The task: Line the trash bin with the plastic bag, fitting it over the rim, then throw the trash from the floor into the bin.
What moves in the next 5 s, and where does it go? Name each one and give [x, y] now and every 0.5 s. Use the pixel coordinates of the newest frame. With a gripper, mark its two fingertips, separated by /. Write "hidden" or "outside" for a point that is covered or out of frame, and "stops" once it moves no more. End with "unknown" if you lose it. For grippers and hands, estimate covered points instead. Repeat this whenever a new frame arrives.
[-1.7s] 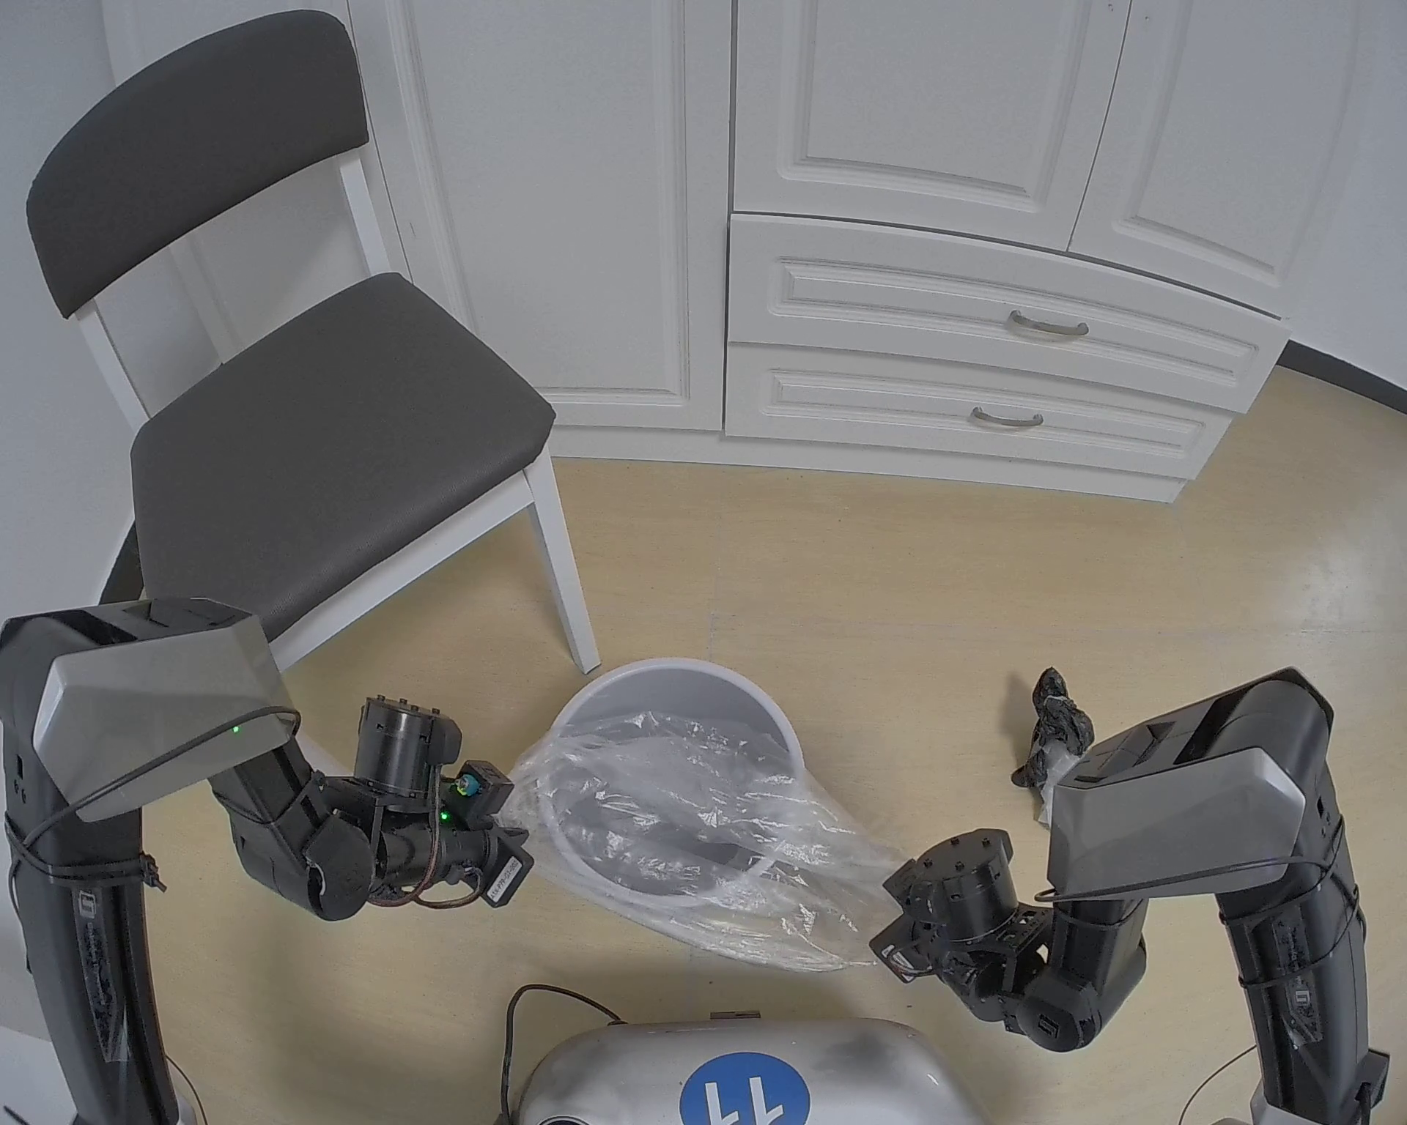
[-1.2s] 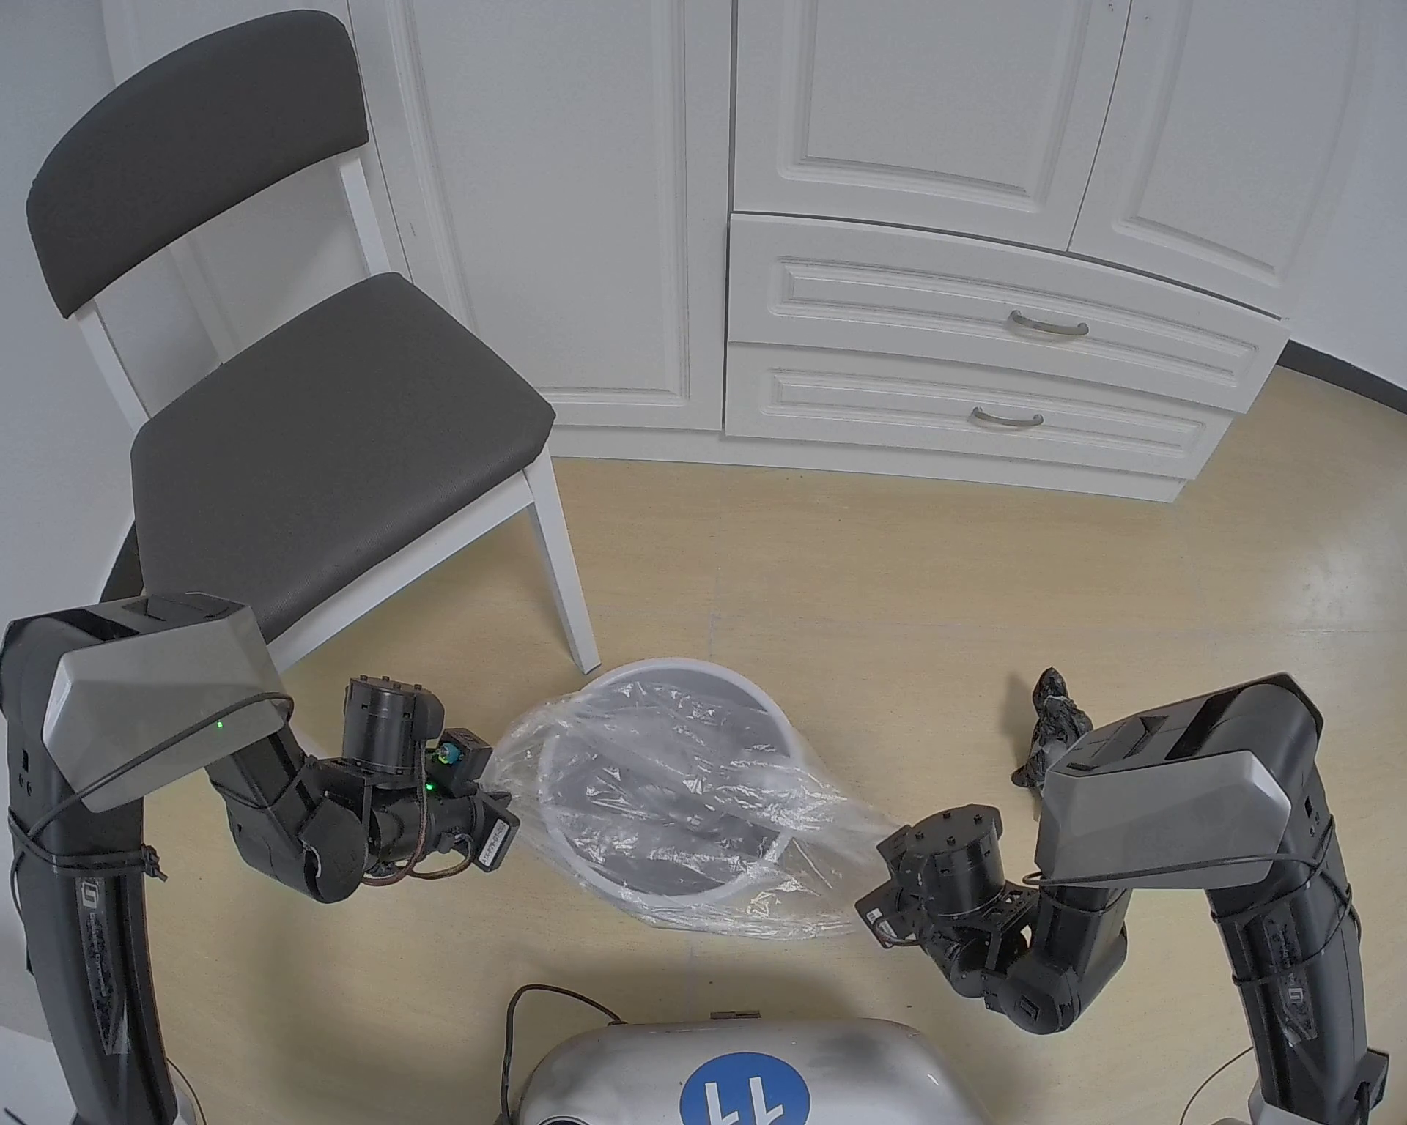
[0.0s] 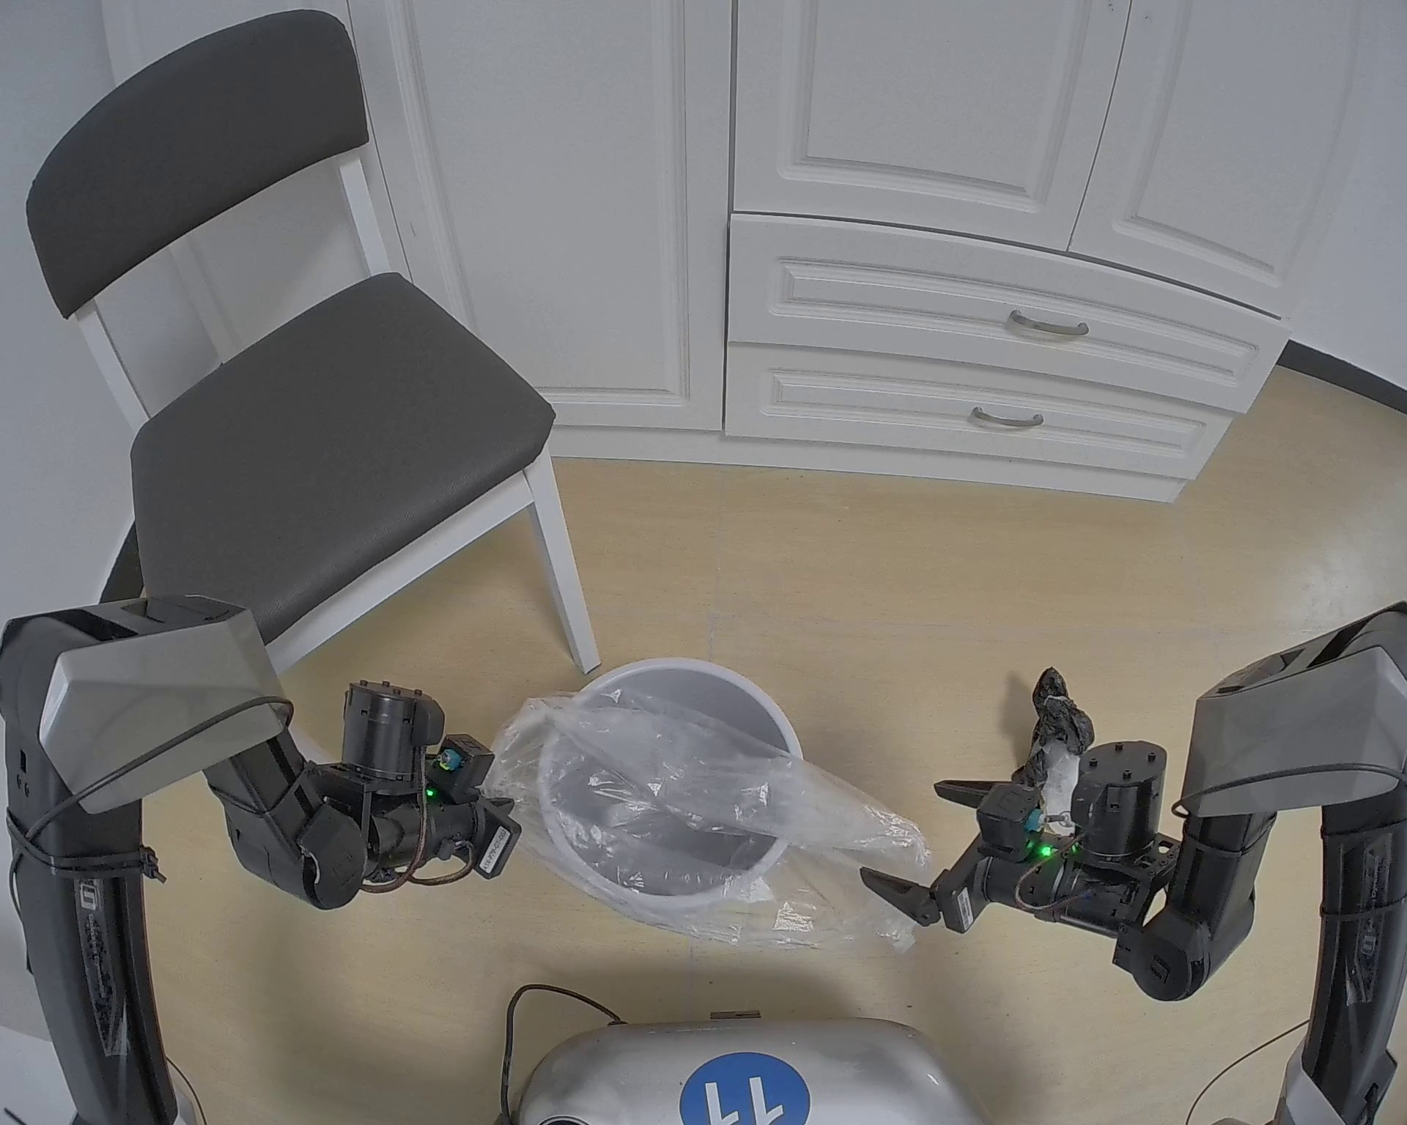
clear plastic bag: [693, 822] [693, 826] [693, 831] [686, 824] [673, 826] [671, 824] [674, 813] [690, 781] [708, 768] stops
robot's left gripper: [506, 799]/[510, 803] [490, 795]/[494, 798] [496, 801]/[500, 804] [514, 786]/[518, 790] [474, 765]/[552, 831] [465, 767]/[537, 843] [464, 757]/[538, 833] [465, 741]/[540, 818] [464, 725]/[542, 802] [490, 707]/[571, 787] [518, 682]/[614, 737]
robot's right gripper: [868, 872]/[939, 791] [901, 888]/[957, 802] [904, 848]/[971, 765] [766, 840]/[871, 768] [700, 843]/[810, 783] [702, 845]/[808, 788] [763, 765]/[769, 763] [766, 623]/[772, 623] [776, 609]/[797, 612] [678, 694]/[794, 685] [803, 753]/[909, 702]

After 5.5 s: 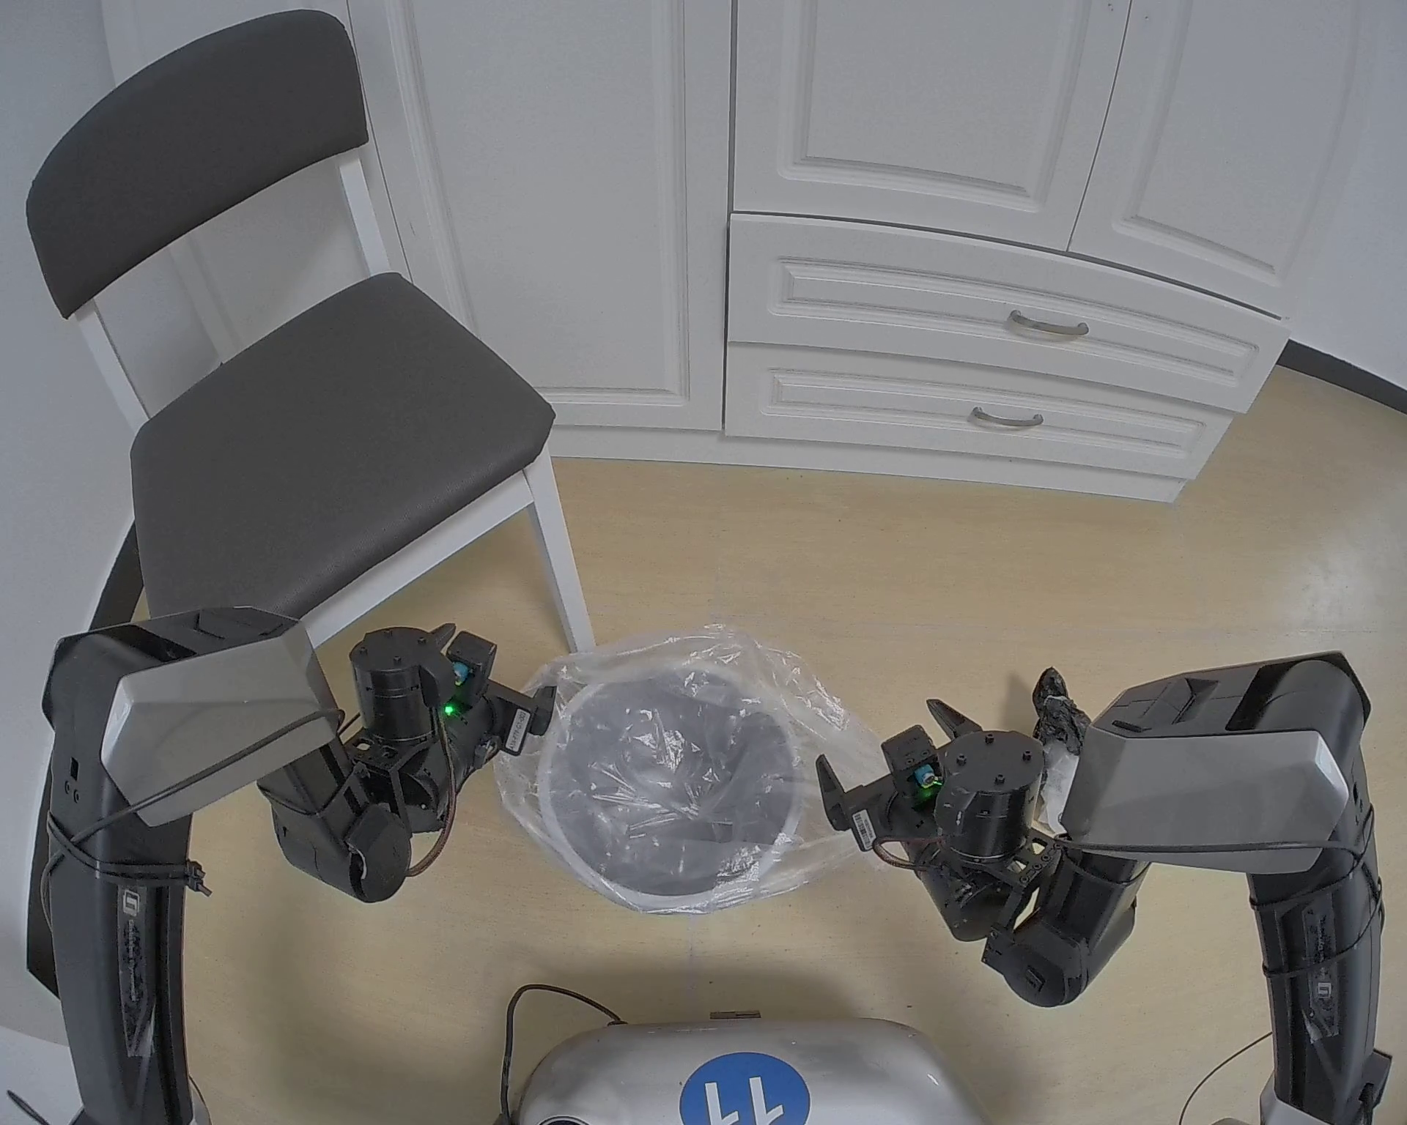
robot's left gripper: [452, 631]/[549, 673] [461, 640]/[557, 686] [479, 647]/[573, 698] [455, 626]/[551, 654] [456, 625]/[550, 650] [448, 640]/[539, 661] [438, 669]/[526, 691] [432, 679]/[522, 706] [431, 719]/[519, 755] [447, 750]/[530, 784] [448, 757]/[530, 784]
robot's right gripper: [827, 758]/[930, 706] [819, 717]/[923, 677] [818, 703]/[922, 667] [830, 672]/[931, 647] [813, 652]/[913, 636] [810, 665]/[908, 653] [813, 693]/[908, 679] [829, 694]/[926, 677] [843, 698]/[942, 676] [840, 740]/[936, 713] [833, 771]/[926, 743]

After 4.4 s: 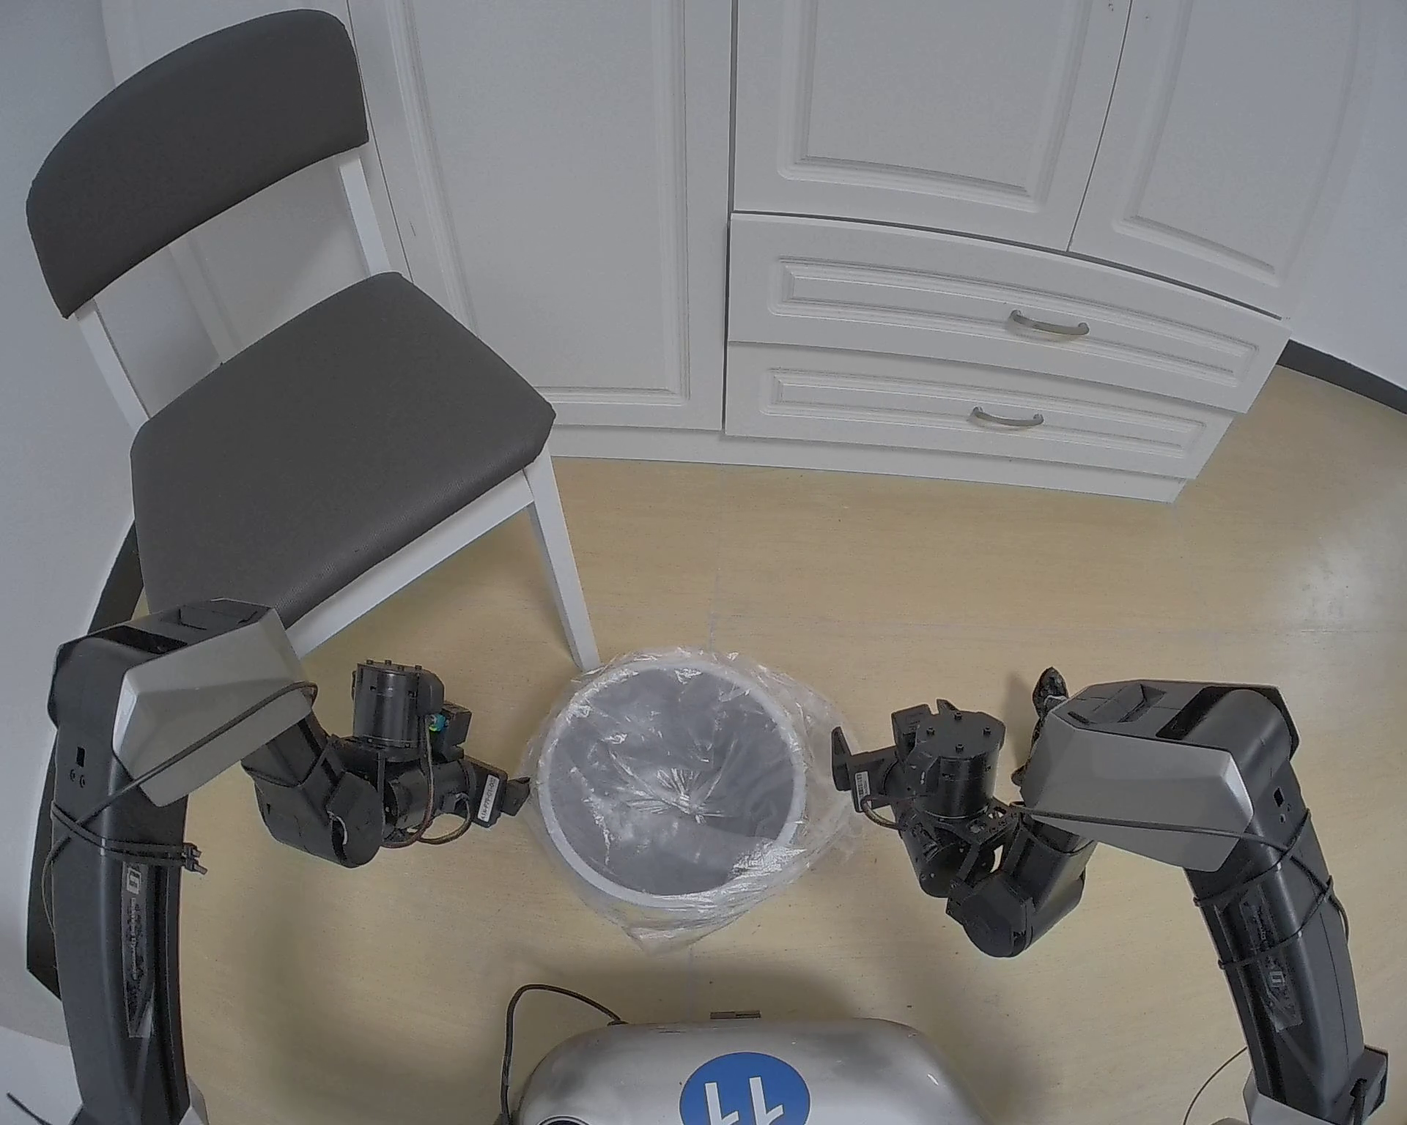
robot's left gripper: [444, 745]/[528, 779] [450, 767]/[532, 796] [441, 748]/[525, 767] [433, 753]/[515, 791] [395, 714]/[480, 759] [379, 659]/[470, 706] [416, 630]/[512, 697] [381, 583]/[486, 660] [374, 575]/[478, 651] [363, 571]/[466, 645] [360, 572]/[464, 646]
robot's right gripper: [842, 731]/[939, 705] [834, 774]/[926, 745] [852, 753]/[943, 729] [860, 747]/[956, 714] [759, 741]/[870, 711] [711, 771]/[817, 725] [647, 770]/[746, 715] [654, 807]/[744, 754] [651, 861]/[738, 798] [670, 824]/[760, 764] [714, 842]/[801, 775]

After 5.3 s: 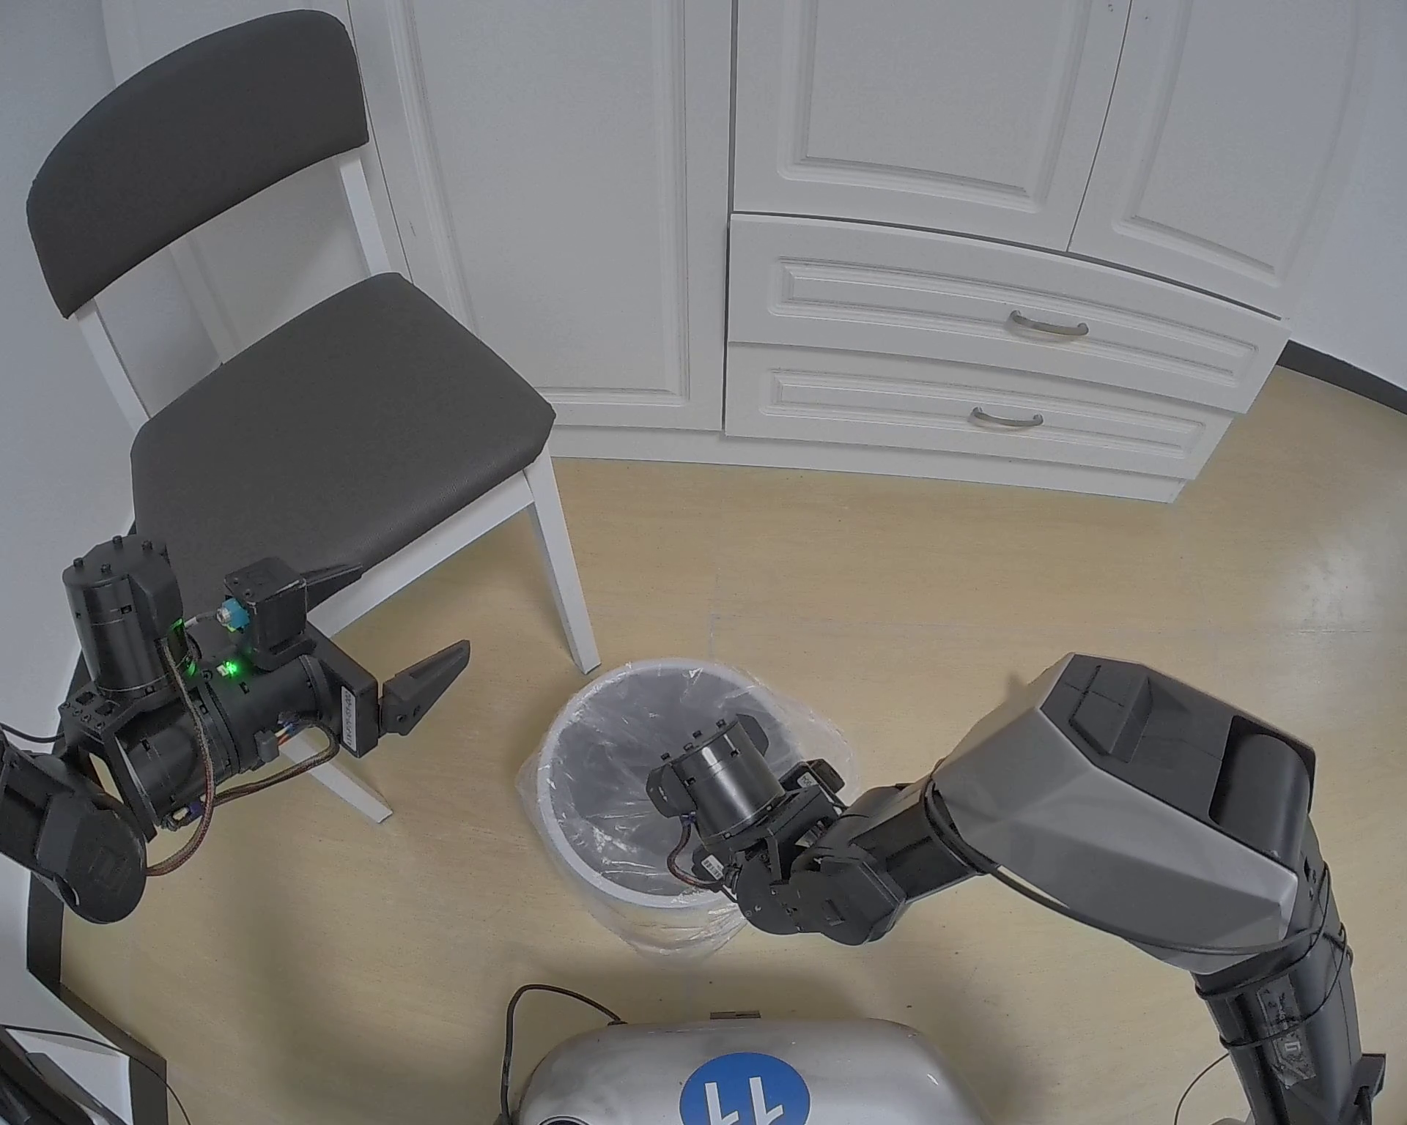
robot's left gripper: [359, 571]/[463, 645] [356, 561]/[460, 635] [350, 560]/[455, 633] [348, 560]/[453, 632] [344, 556]/[449, 627] [345, 556]/[450, 627] [345, 558]/[450, 630] [340, 551]/[446, 622] [337, 546]/[442, 616] [336, 545]/[441, 615] [329, 536]/[435, 605]
robot's right gripper: [720, 842]/[805, 770] [657, 798]/[747, 733] [616, 806]/[703, 748] [580, 831]/[668, 769] [624, 793]/[717, 735] [689, 835]/[775, 772] [681, 893]/[771, 818] [663, 811]/[762, 753] [665, 806]/[756, 759] [636, 836]/[725, 783] [615, 857]/[705, 798]

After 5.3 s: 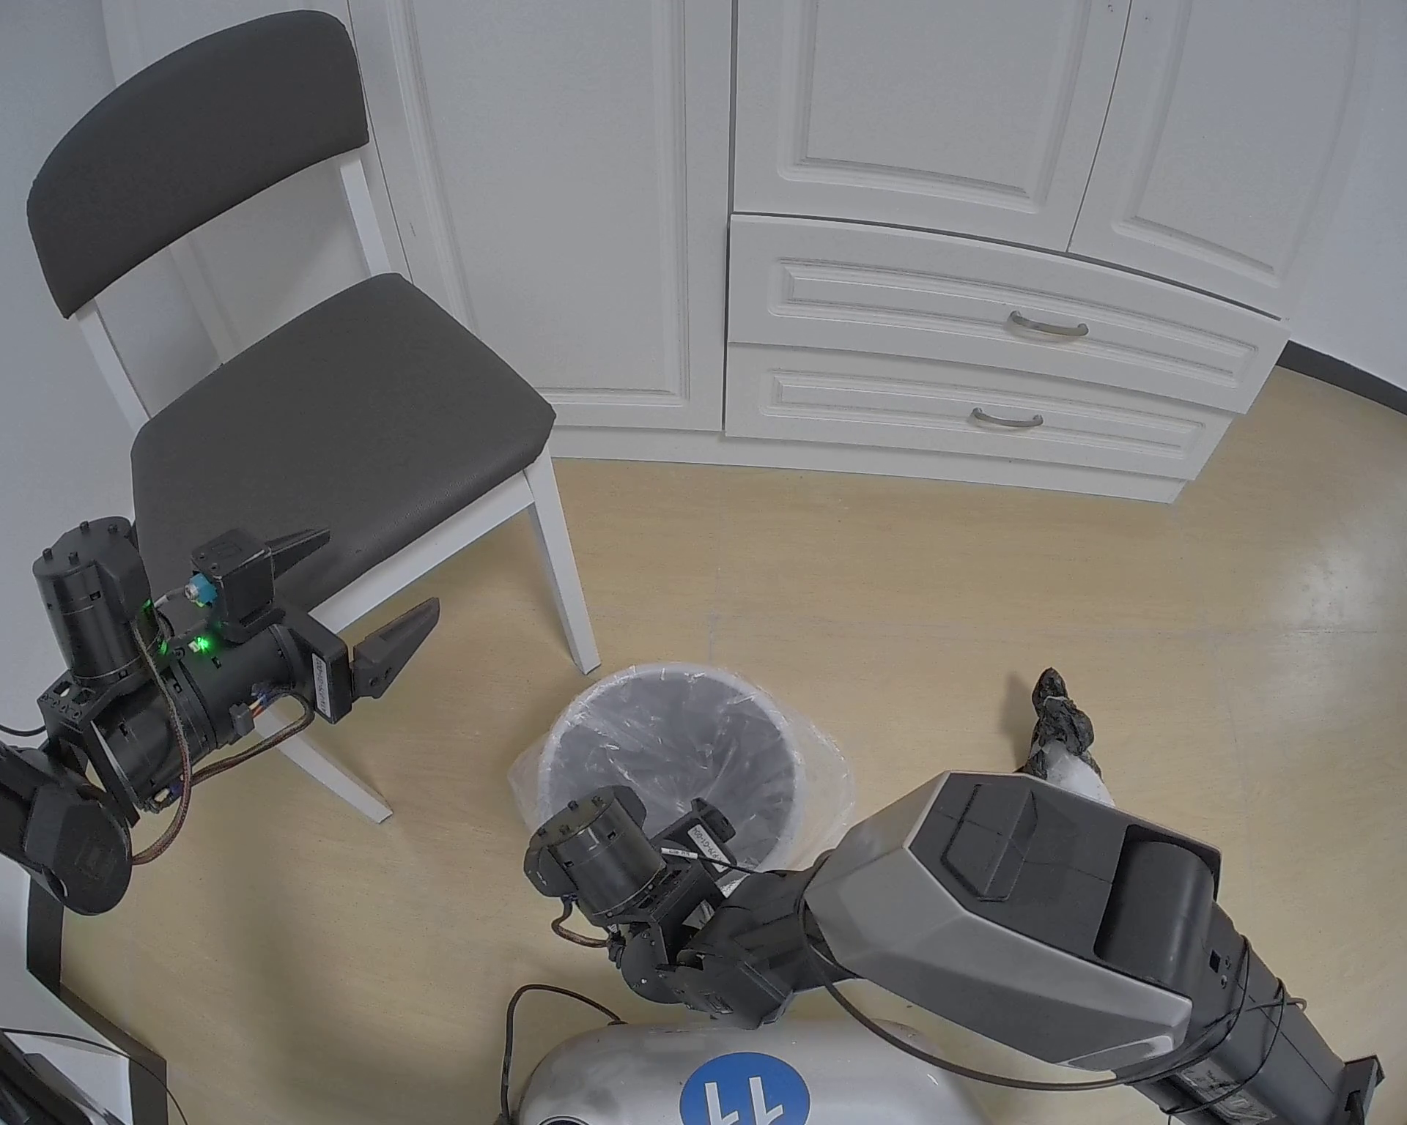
robot's right gripper: [606, 867]/[697, 805] [592, 887]/[682, 821] [607, 889]/[695, 826] [595, 871]/[691, 804] [664, 834]/[758, 774] [692, 888]/[779, 823] [721, 852]/[810, 791] [721, 838]/[816, 780] [695, 744]/[801, 708] [723, 699]/[824, 679] [732, 707]/[831, 688]

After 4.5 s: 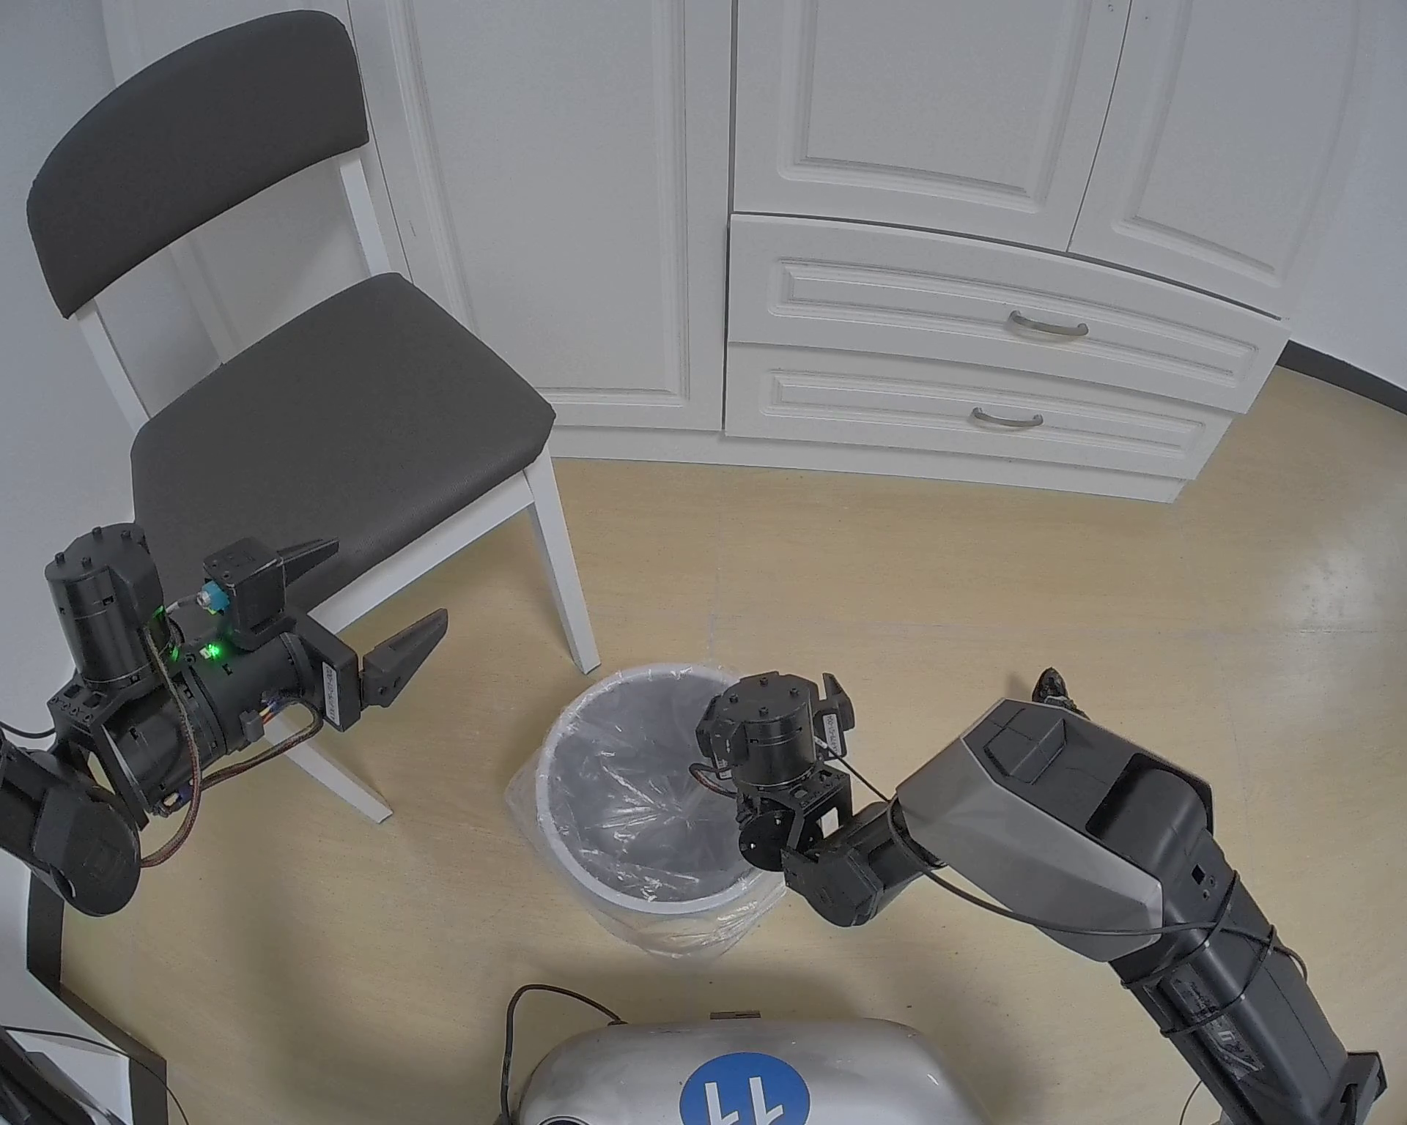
robot's left gripper: [335, 544]/[440, 614] [336, 544]/[441, 613] [329, 539]/[435, 610] [329, 587]/[437, 656] [232, 622]/[345, 692] [78, 492]/[185, 525] [52, 531]/[146, 558] [192, 615]/[299, 619] [236, 665]/[353, 683] [202, 642]/[316, 661] [193, 629]/[307, 653]
robot's right gripper: [723, 699]/[824, 679] [732, 707]/[831, 688] [742, 778]/[847, 734] [874, 722]/[1008, 669] [1061, 593]/[1188, 570] [1252, 420]/[1354, 417] [1281, 565]/[1371, 530] [1247, 563]/[1332, 563] [1178, 633]/[1264, 623] [1124, 654]/[1207, 644] [1102, 701]/[1180, 693]

